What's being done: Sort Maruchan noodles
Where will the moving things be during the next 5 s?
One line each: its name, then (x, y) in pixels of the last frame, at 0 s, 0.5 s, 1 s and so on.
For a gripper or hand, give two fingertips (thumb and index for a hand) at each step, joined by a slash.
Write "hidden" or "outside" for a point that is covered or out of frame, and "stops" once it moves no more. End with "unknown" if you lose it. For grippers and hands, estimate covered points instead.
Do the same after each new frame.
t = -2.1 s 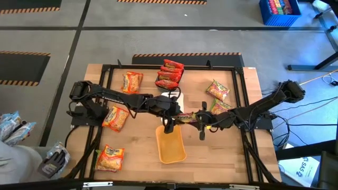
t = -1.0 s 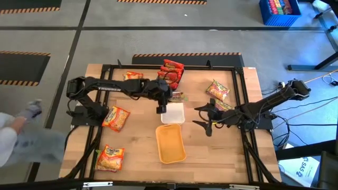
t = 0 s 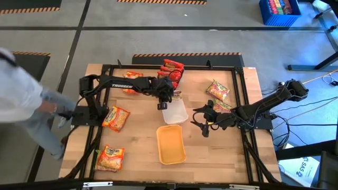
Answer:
green and pink Maruchan noodle packet: (172, 96) (171, 96) (171, 96) (171, 96) (171, 96) (168, 106) stops
gloved human hand: (68, 110)/(72, 115) (80, 57)/(82, 66) (86, 49)/(88, 59) (86, 29)/(85, 38) outside outside outside outside outside outside outside
robot's left gripper: (169, 95)/(169, 99) (167, 93)/(168, 97) (167, 95)/(167, 99) (167, 92)/(168, 98) (168, 87)/(168, 94) (168, 89)/(168, 96) (168, 99)/(167, 106) (161, 98)/(161, 104) stops
robot's right gripper: (191, 122)/(193, 111) (191, 122)/(193, 111) (190, 122)/(193, 112) (189, 123)/(191, 113) (189, 123)/(191, 113) (189, 122)/(191, 112) (185, 121)/(188, 111) (173, 113)/(175, 103) (173, 114)/(174, 105) (173, 113)/(173, 105) (172, 109)/(172, 108)

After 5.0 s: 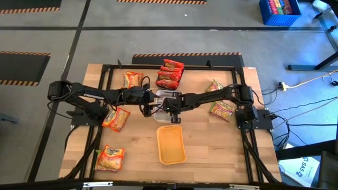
robot's left gripper: (160, 98)/(161, 104) (161, 97)/(161, 104) (161, 97)/(161, 104) (160, 98)/(161, 104) (158, 113)/(157, 120) (158, 115)/(157, 122) (161, 119)/(160, 125) (160, 122)/(160, 124) (160, 125)/(160, 125) stops
robot's right gripper: (172, 109)/(172, 108) (172, 108)/(172, 108) (168, 114)/(168, 111) (167, 115)/(168, 103) (167, 115)/(169, 104) (167, 116)/(168, 105) (166, 116)/(168, 105) (166, 118)/(167, 107) (166, 119)/(166, 108) (167, 112)/(168, 101) (169, 107)/(170, 96)

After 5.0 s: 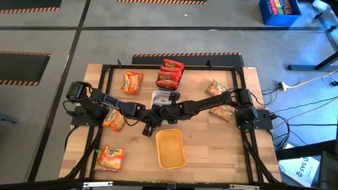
robot's right gripper: (169, 107)/(170, 96) (172, 106)/(173, 95) (168, 117)/(168, 106) (167, 116)/(168, 106) (168, 112)/(168, 109) (168, 109)/(168, 109) (169, 103)/(169, 103) (170, 105)/(170, 104) (167, 117)/(168, 106) (168, 116)/(169, 105) (170, 111)/(171, 106)

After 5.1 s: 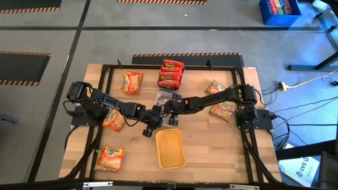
orange plastic tray: (171, 149) (171, 149) (171, 152) (172, 157) stops
robot's left gripper: (161, 126)/(161, 126) (161, 126)/(161, 127) (162, 130)/(162, 130) (163, 124)/(163, 125) (164, 121)/(163, 125) (169, 106)/(168, 113) (170, 104)/(169, 110) (169, 108)/(167, 113) (170, 112)/(169, 118) (172, 111)/(171, 116) (172, 112)/(172, 112)
robot's right gripper: (171, 109)/(171, 107) (170, 105)/(170, 105) (176, 90)/(176, 90) (180, 93)/(180, 93) (184, 105)/(185, 100) (187, 107)/(189, 98) (181, 107)/(183, 98) (179, 108)/(182, 99) (179, 106)/(182, 98) (178, 102)/(182, 94) (179, 102)/(182, 94)

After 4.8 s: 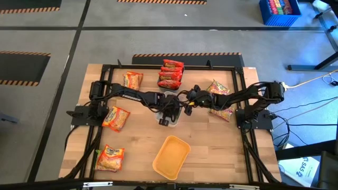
green and pink Maruchan noodle packet: (168, 108) (169, 103) (169, 97) stops
green and pink Maruchan noodle packet: (222, 110) (222, 110) (222, 110) (222, 110) (222, 110) (222, 110) (222, 110) (217, 112) (208, 116) (206, 119) (206, 119)
robot's left gripper: (172, 113)/(172, 113) (174, 103)/(174, 103) (172, 91)/(172, 91) (173, 89)/(173, 91) (174, 88)/(174, 92) (173, 85)/(173, 89) (166, 104)/(166, 107) (164, 120)/(164, 124) (166, 125)/(166, 129) (166, 124)/(166, 128) (159, 132)/(158, 136)
robot's right gripper: (179, 102)/(182, 93) (179, 103)/(182, 94) (179, 104)/(181, 95) (179, 104)/(181, 95) (179, 104)/(182, 95) (185, 105)/(188, 96) (216, 109)/(222, 104) (217, 114)/(223, 110) (204, 124)/(207, 118) (204, 114)/(207, 106) (204, 118)/(206, 112)

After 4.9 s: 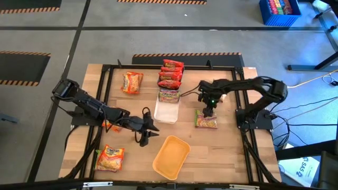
green and pink Maruchan noodle packet: (206, 119) (206, 118) (202, 115) (194, 107) (177, 98) (168, 97) stops
robot's left gripper: (159, 131)/(159, 135) (159, 133)/(158, 136) (158, 132)/(157, 136) (156, 124)/(156, 128) (155, 119)/(155, 123) (151, 116)/(152, 120) (151, 117)/(152, 121) (159, 121)/(159, 124) stops
robot's right gripper: (204, 117)/(206, 111) (205, 118)/(205, 114) (200, 111)/(200, 111) (194, 103)/(194, 103) (182, 93)/(182, 92) (172, 93)/(172, 93) (171, 96)/(171, 96) (170, 97)/(170, 96) (171, 96)/(171, 96) (170, 100)/(170, 100) (167, 104)/(168, 99)

